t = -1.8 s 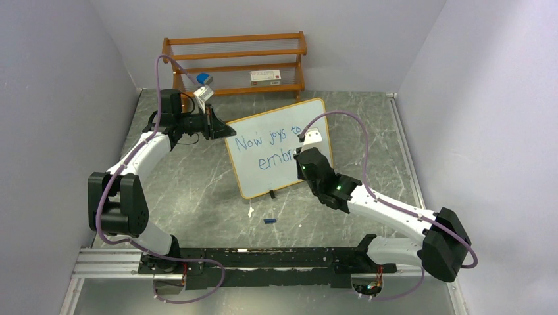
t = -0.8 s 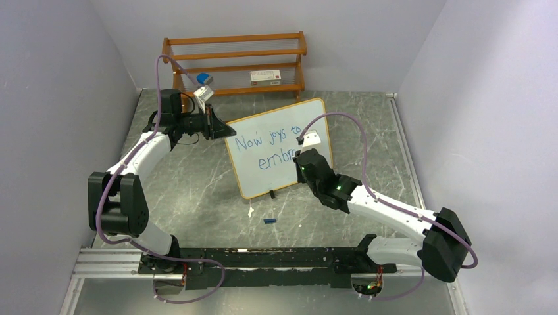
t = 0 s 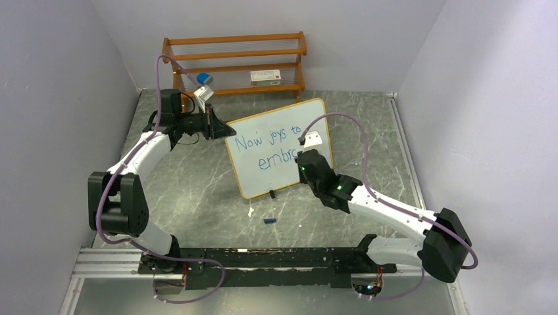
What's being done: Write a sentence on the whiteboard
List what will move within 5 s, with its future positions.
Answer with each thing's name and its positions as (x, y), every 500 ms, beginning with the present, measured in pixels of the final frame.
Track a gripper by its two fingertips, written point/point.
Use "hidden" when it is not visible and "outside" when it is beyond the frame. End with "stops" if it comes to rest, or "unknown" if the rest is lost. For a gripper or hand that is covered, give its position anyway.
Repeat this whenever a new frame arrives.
white marker: (303, 164) (303, 162) (303, 161) (304, 163) (306, 164) (310, 162) (312, 160) stops

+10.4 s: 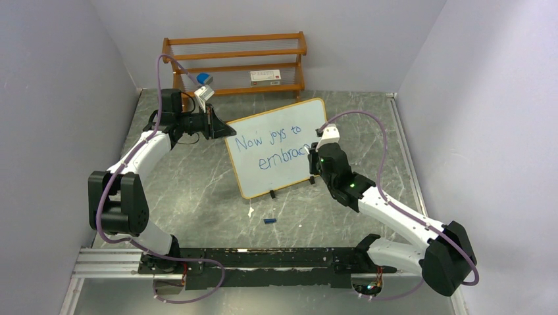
white marker: (315, 156) (316, 159) (318, 159) (321, 159) (323, 158) (323, 157) (325, 158) (329, 158) (331, 159) (338, 153) (341, 154)
robot's left gripper: (236, 133)/(236, 133) (236, 133)/(236, 133) (236, 133)/(236, 133) (236, 133)/(236, 133) (236, 133)/(236, 133) (236, 133)/(236, 133) (236, 133)/(236, 133) (232, 141)/(239, 146) (222, 134)/(233, 141) (238, 155)/(250, 166) (257, 193)/(266, 207)
robot's right gripper: (311, 155)/(312, 155) (311, 158)/(313, 158) (314, 160)/(316, 160) (317, 160)/(319, 160) (321, 158)/(322, 158) (319, 158)/(321, 158) (320, 158)/(322, 158) (325, 157)/(327, 157) (328, 157)/(330, 157) (338, 153)/(340, 152) (341, 154)/(343, 154)

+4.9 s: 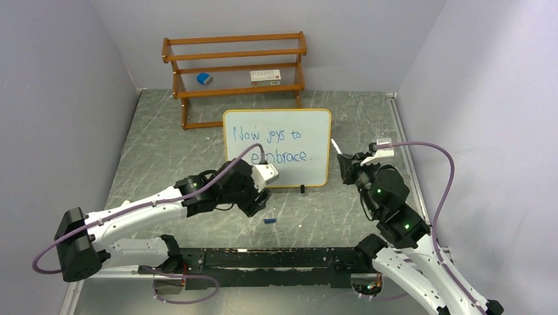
white marker: (341, 154) (345, 155) (346, 155) (346, 155) (346, 155) (343, 156) (338, 157) (317, 168) (297, 175) (291, 179) (287, 179)
robot's left gripper: (256, 191)/(265, 205) (264, 211)/(269, 221) (272, 218)/(274, 224) (267, 219)/(268, 225) (268, 218)/(270, 225) (269, 221)/(269, 223) (265, 210)/(265, 212) (256, 188)/(257, 189) (254, 175)/(255, 177) stops
robot's right gripper: (341, 154)/(343, 154) (346, 155)/(348, 155) (347, 155)/(349, 155) (347, 155)/(349, 155) (346, 155)/(348, 155) (346, 155)/(348, 155) (338, 157)/(340, 157) (316, 167)/(318, 167) (294, 175)/(295, 174) (288, 178)/(289, 177) (286, 178)/(287, 176)

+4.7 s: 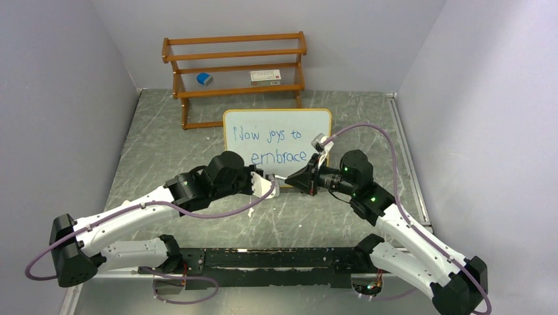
white marker: (290, 180) (285, 178) (284, 178) (285, 178) (285, 180) (286, 182) (294, 178) (292, 175) (283, 173) (280, 173) (278, 173)
robot's left gripper: (256, 170)/(257, 172) (258, 172)/(258, 174) (258, 172)/(258, 174) (258, 172)/(258, 174) (261, 174)/(261, 176) (263, 176)/(263, 177) (266, 156)/(267, 175) (256, 144)/(280, 153) (249, 154)/(267, 148) (257, 161)/(265, 157) (263, 157)/(264, 156)
robot's right gripper: (286, 179)/(287, 178) (286, 177)/(287, 176) (285, 178)/(286, 177) (285, 179)/(286, 178) (283, 179)/(284, 178) (281, 180)/(282, 179) (283, 174)/(284, 172) (284, 167)/(285, 166) (279, 169)/(281, 167) (276, 171)/(277, 169) (274, 170)/(276, 168)

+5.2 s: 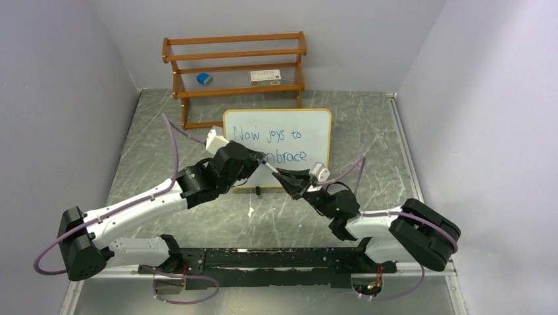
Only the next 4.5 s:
white marker: (277, 172) (277, 172) (278, 173) (277, 183) (273, 211) (273, 220) stops
blue marker cap: (262, 161) (261, 161) (262, 163) (260, 173) (256, 207) (256, 217) stops
robot's left gripper: (264, 156)/(265, 156) (263, 156)/(264, 155) (264, 171)/(273, 162) (230, 167)/(249, 156) (210, 143)/(240, 145) (187, 126)/(216, 126) (174, 130)/(204, 131) (150, 141)/(182, 140) (129, 157)/(160, 151) (130, 159)/(161, 151)
robot's right gripper: (274, 169)/(275, 168) (272, 169)/(274, 167) (275, 169)/(276, 168) (276, 183)/(277, 181) (272, 212)/(272, 210) (270, 220)/(271, 218) (273, 215)/(283, 200) (313, 156)/(339, 154) (361, 148)/(391, 155) (355, 150)/(387, 155)

